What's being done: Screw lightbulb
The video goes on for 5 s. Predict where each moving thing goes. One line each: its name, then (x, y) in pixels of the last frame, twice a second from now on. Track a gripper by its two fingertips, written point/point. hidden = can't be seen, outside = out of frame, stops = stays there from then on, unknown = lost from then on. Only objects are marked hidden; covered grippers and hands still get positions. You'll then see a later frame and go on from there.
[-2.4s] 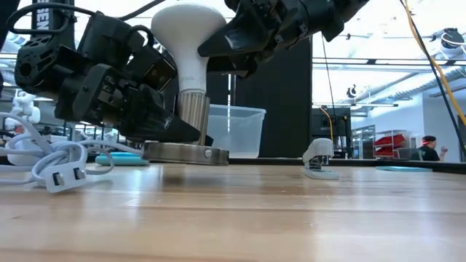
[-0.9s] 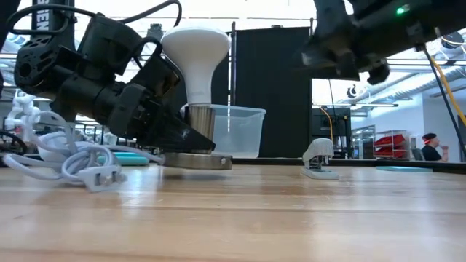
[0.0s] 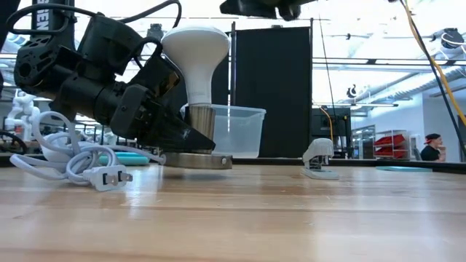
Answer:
white lightbulb: (197, 64) (196, 68) (195, 72) (196, 73) (196, 73) (202, 70) (198, 74) (202, 71) (198, 74) (204, 71) (201, 74)
metal lamp socket base: (197, 143) (195, 149) stops
robot's left gripper: (216, 147)/(213, 146) (214, 150)/(211, 150) (212, 154)/(209, 154) (212, 154)/(209, 154) (212, 154)/(210, 155) (215, 150)/(213, 150) (212, 155)/(209, 155) (214, 152)/(211, 152) (212, 156)/(209, 156) (213, 154)/(210, 153) (214, 155)/(212, 152)
robot's right gripper: (223, 11)/(224, 11) (217, 42)/(217, 42) (217, 55)/(217, 55) (224, 65)/(224, 65) (214, 53)/(214, 53) (202, 15)/(202, 15) (201, 47)/(201, 47) outside (204, 66)/(204, 66) (199, 22)/(199, 22) (198, 35)/(198, 35)

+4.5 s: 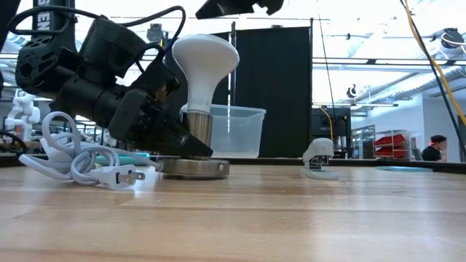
white lightbulb: (204, 71) (201, 74) (203, 73) (201, 74) (204, 74) (204, 74) (206, 73) (206, 72) (204, 69) (211, 72) (214, 75)
metal lamp socket base: (196, 150) (196, 151) (197, 148) (196, 150) (197, 149) (196, 150) (196, 149) (197, 149) (200, 143) (205, 142) (207, 144)
white power cord with plug: (81, 156) (81, 156) (81, 156) (81, 156) (81, 156) (81, 156) (81, 156) (81, 156) (95, 156) (120, 156) (125, 156)
robot's left gripper: (213, 154)/(210, 153) (214, 155)/(212, 152) (213, 156)/(211, 153) (214, 155)/(212, 152) (213, 157)/(211, 154) (214, 156)/(211, 152) (214, 155)/(211, 152) (213, 155)/(210, 152) (216, 145)/(216, 145) (218, 143)/(221, 143) (217, 151)/(219, 149)
robot's right gripper: (199, 22)/(199, 22) (198, 35)/(198, 35) (195, 50)/(195, 50) (203, 0)/(203, 0) (204, 52)/(204, 52) (206, 42)/(206, 42) (220, 27)/(220, 27) (256, 38)/(256, 38) (269, 83)/(269, 83) (267, 103)/(267, 103) (266, 102)/(266, 102)

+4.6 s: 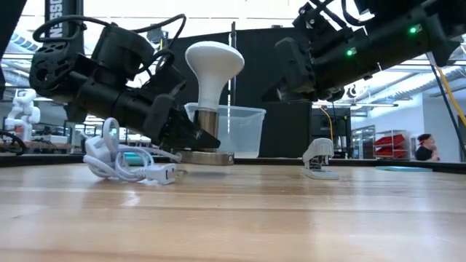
white lightbulb: (213, 74) (214, 75) (214, 77) (215, 79) (213, 79) (206, 79) (196, 79) stops
metal lamp socket base: (206, 142) (207, 145) (208, 148) (209, 151) (206, 152) (199, 153) (189, 152) (190, 152) (193, 153) stops
white power cord with plug: (125, 156) (125, 156) (125, 156) (125, 156) (118, 157) (113, 157) (109, 158) stops
robot's left gripper: (219, 144)/(221, 144) (216, 153)/(218, 151) (216, 154)/(217, 151) (224, 147)/(226, 143) (225, 149)/(226, 144) (220, 153)/(220, 149) (206, 137)/(205, 132) (204, 140)/(201, 135) (202, 145)/(197, 138) (186, 131)/(181, 123) (167, 112)/(163, 108)
robot's right gripper: (266, 103)/(266, 103) (265, 101)/(265, 101) (253, 103)/(255, 104) (219, 101)/(233, 112) (193, 105)/(213, 113) (195, 109)/(212, 114) (196, 107)/(213, 111) (197, 109)/(213, 112) (197, 111)/(214, 114) (197, 112)/(214, 114) (206, 89)/(223, 89)

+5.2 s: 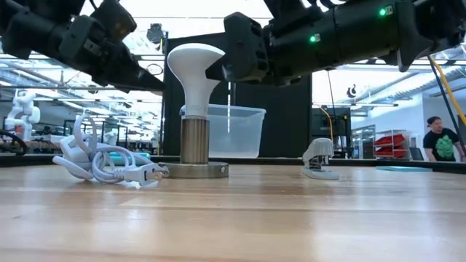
white lightbulb: (197, 78) (198, 78) (198, 77) (196, 77) (195, 78) (195, 78) (195, 78) (190, 75) (187, 75) (186, 75) (181, 73)
metal lamp socket base: (194, 153) (194, 153) (194, 152) (194, 152) (194, 153) (193, 153) (193, 153) (187, 152) (189, 153) (189, 153) (182, 153)
white power cord with plug: (106, 156) (106, 156) (106, 156) (106, 156) (106, 156) (106, 156) (106, 156) (97, 156) stops
robot's left gripper: (166, 89)/(165, 88) (170, 77)/(170, 77) (173, 72)/(173, 72) (168, 66)/(168, 66) (159, 96)/(159, 96) (173, 77)/(173, 77) (173, 74)/(173, 74) (161, 61)/(161, 61) (156, 84)/(156, 84) (166, 85)/(166, 85) (156, 68)/(156, 68)
robot's right gripper: (209, 80)/(226, 80) (222, 78)/(223, 78) (226, 76)/(226, 76) (226, 81)/(226, 81) (228, 89)/(228, 89) (225, 76)/(225, 76) (224, 57)/(224, 57) (230, 68)/(230, 68) (230, 59)/(230, 59) (214, 52)/(214, 52) (217, 60)/(217, 60)

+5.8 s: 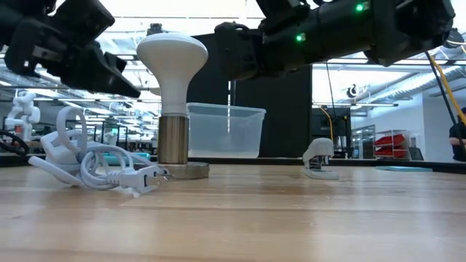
metal lamp socket base: (173, 152) (173, 152) (173, 152) (173, 152) (173, 152) (173, 152) (173, 152) (173, 152) (152, 149) (178, 153) (176, 153)
robot's left gripper: (139, 92)/(139, 92) (139, 69)/(139, 69) (137, 65)/(137, 65) (137, 53)/(137, 53) (137, 46)/(137, 46) (138, 49)/(138, 49) (142, 65)/(142, 65) (142, 59)/(142, 59) (134, 44)/(134, 44) (142, 70)/(142, 70) (142, 49)/(142, 49)
robot's right gripper: (223, 71)/(223, 71) (224, 79)/(224, 79) (204, 60)/(204, 60) (194, 39)/(194, 39) (189, 49)/(189, 49) (189, 53)/(189, 53) (189, 52)/(189, 52) (191, 53)/(191, 53) (200, 60)/(200, 60) (199, 52)/(199, 52) (204, 51)/(204, 51)

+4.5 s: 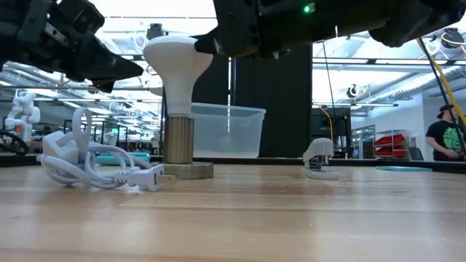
white lightbulb: (178, 73) (177, 73) (173, 74) (172, 74) (178, 74) (178, 74) (175, 75) (170, 74) stops
metal lamp socket base: (178, 153) (176, 153) (173, 153) (170, 153) (176, 153) (173, 152) (167, 153) (162, 153) stops
robot's left gripper: (142, 70)/(142, 70) (142, 49)/(142, 49) (138, 46)/(138, 46) (140, 43)/(140, 43) (148, 65)/(148, 65) (149, 60)/(149, 60) (141, 56)/(141, 56) (136, 53)/(136, 53) (143, 92)/(143, 92) (140, 103)/(138, 102) (141, 96)/(135, 91)
robot's right gripper: (199, 52)/(199, 52) (204, 51)/(204, 51) (205, 56)/(205, 56) (204, 53)/(204, 53) (204, 48)/(204, 48) (205, 52)/(205, 52) (211, 60)/(211, 60) (218, 65)/(218, 65) (210, 75)/(210, 75) (179, 101)/(197, 110) (167, 96)/(187, 108)

